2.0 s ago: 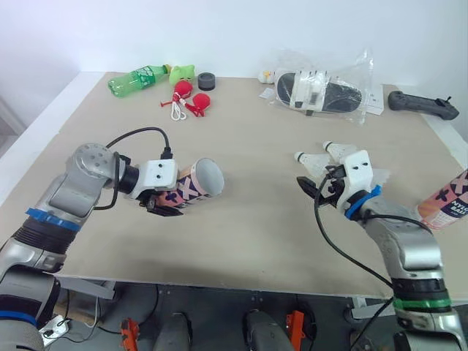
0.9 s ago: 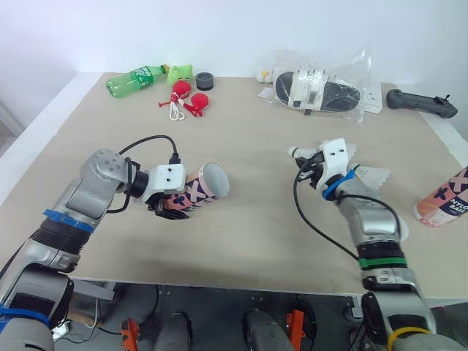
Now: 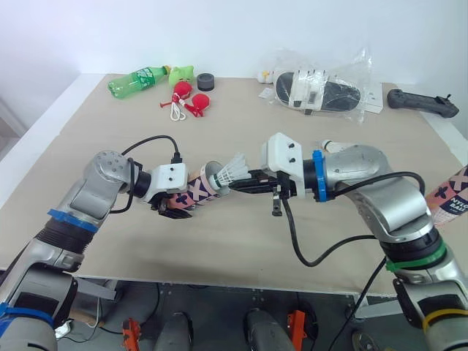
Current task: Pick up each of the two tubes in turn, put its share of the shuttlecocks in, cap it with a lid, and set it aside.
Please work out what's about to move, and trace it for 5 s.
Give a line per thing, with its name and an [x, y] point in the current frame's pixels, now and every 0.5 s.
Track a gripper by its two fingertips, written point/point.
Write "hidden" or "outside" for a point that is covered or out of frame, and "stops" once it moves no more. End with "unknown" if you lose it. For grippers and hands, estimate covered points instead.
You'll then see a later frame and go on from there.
white shuttlecock: hidden hidden [371, 177] [366, 174] [364, 172] [362, 171] [353, 155] [273, 168] [233, 179] [220, 183] [216, 184]
right gripper: [228, 186]/[233, 179] [244, 173]/[257, 140] [360, 172]/[390, 158] [349, 192]/[380, 186] [334, 178]/[363, 170] [344, 176]/[355, 170] [340, 164]/[345, 159] [263, 181]/[267, 177] [234, 193]/[237, 164] [281, 170]/[298, 146] [315, 154]/[339, 144]

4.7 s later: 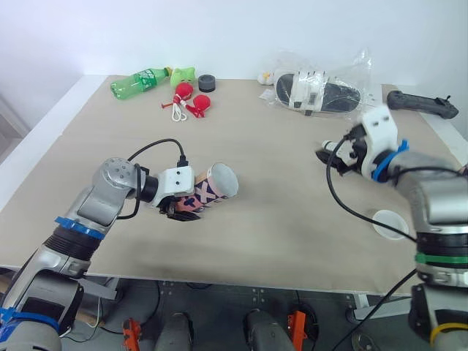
pink patterned shuttlecock tube: [206, 189] [206, 190] [206, 190] [206, 190] [207, 189] [207, 189] [207, 189] [206, 190] [206, 189] [217, 183] [249, 170]
white shuttlecock: [340, 151] [339, 151] [330, 152] [289, 161] [248, 170] [223, 181] [219, 183] hidden hidden [227, 174] [251, 155]
left gripper: [201, 218]/[195, 188] [200, 218]/[194, 188] [200, 219]/[194, 189] [201, 218]/[195, 188] [202, 218]/[196, 188] [202, 218]/[196, 188] [202, 218]/[196, 188] [201, 218]/[195, 188] [201, 217]/[196, 188] [218, 213]/[208, 185] [265, 200]/[242, 182]
right gripper: [315, 152]/[342, 140] [316, 155]/[337, 147] [310, 159]/[326, 154] [281, 170]/[292, 165] [252, 181]/[258, 176] [238, 202]/[233, 166] [225, 185]/[224, 171] [204, 189]/[204, 184] [213, 187]/[212, 183] [287, 179]/[284, 168] [372, 202]/[363, 170]

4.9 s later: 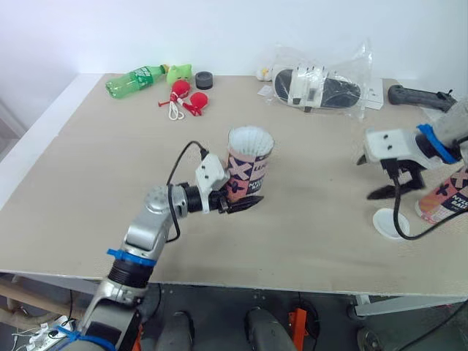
pink patterned shuttlecock tube: [247, 165] [255, 189] stops
white shuttlecock: [249, 149] [257, 176] [257, 179] [256, 179] [255, 179] [257, 179] [258, 179] [258, 179] [258, 179] [258, 179] hidden
round white plastic lid: [391, 224] [390, 222] [390, 222] [381, 217] [339, 183] [282, 149] [266, 164] [263, 166] [263, 165] [263, 165] [262, 171]
left gripper: [264, 197]/[241, 178] [269, 215]/[247, 197] [269, 217]/[248, 199] [267, 218]/[247, 199] [268, 216]/[247, 199] [271, 216]/[249, 199] stops
right gripper: [366, 198]/[357, 164] [394, 217]/[385, 194] [385, 221]/[377, 201] [376, 208]/[373, 204] [336, 171]/[335, 167] [277, 138]/[276, 133] [260, 153]/[258, 146] [256, 155]/[254, 148] [257, 153]/[255, 146] [257, 152]/[256, 145] [258, 160]/[257, 152]

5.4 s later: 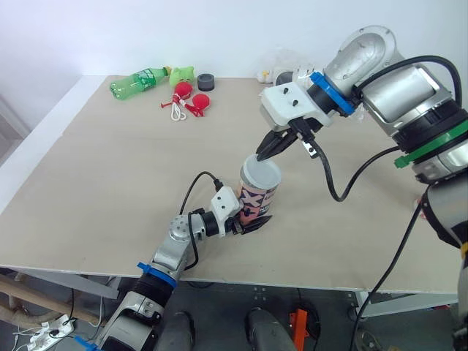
pink patterned shuttlecock tube: [257, 192] [257, 192] [257, 192] [255, 192] [255, 193] [255, 193] [254, 195] [249, 196] [240, 193] [237, 191] [239, 182]
round white plastic lid: [262, 172] [260, 172] [259, 173] [258, 173] [258, 175] [257, 175] [256, 177] [252, 176] [242, 174] [238, 172] [242, 162]
left gripper: [273, 216]/[251, 199] [272, 215]/[250, 199] [271, 215]/[249, 199] [271, 215]/[249, 199] [271, 215]/[249, 199] [271, 216]/[249, 199] [270, 220]/[245, 201] [258, 226]/[233, 201] [226, 236]/[212, 208] [212, 237]/[196, 211] [217, 223]/[199, 196]
right gripper: [258, 161]/[256, 154] [254, 156]/[248, 144] [254, 171]/[250, 167] [252, 178]/[248, 173] [252, 180]/[248, 176] [251, 181]/[248, 176] [279, 172]/[281, 145] [276, 198]/[288, 169] [244, 227]/[261, 200] [222, 220]/[243, 195] [215, 206]/[241, 187]

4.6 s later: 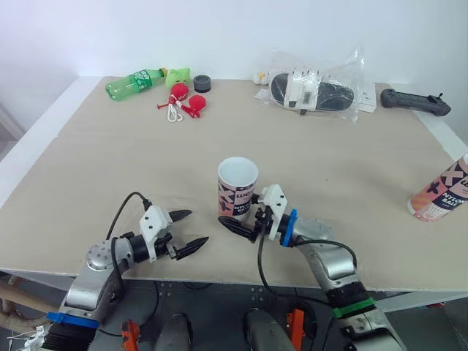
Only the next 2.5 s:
pink patterned shuttlecock tube: [237, 190] [239, 180] [327, 146] [351, 156] [375, 165] [399, 174]
round white plastic lid: [238, 172] [243, 160] [340, 123] [368, 132] [396, 142] [423, 151]
left gripper: [209, 237]/[192, 211] [219, 219]/[200, 192] [240, 195]/[220, 167] [235, 199]/[215, 172] [230, 202]/[211, 176] [225, 205]/[206, 181]
right gripper: [217, 219]/[240, 195] [215, 203]/[241, 185] [296, 161]/[325, 155] [314, 174]/[345, 170] [331, 187]/[365, 184] [349, 200]/[385, 199]

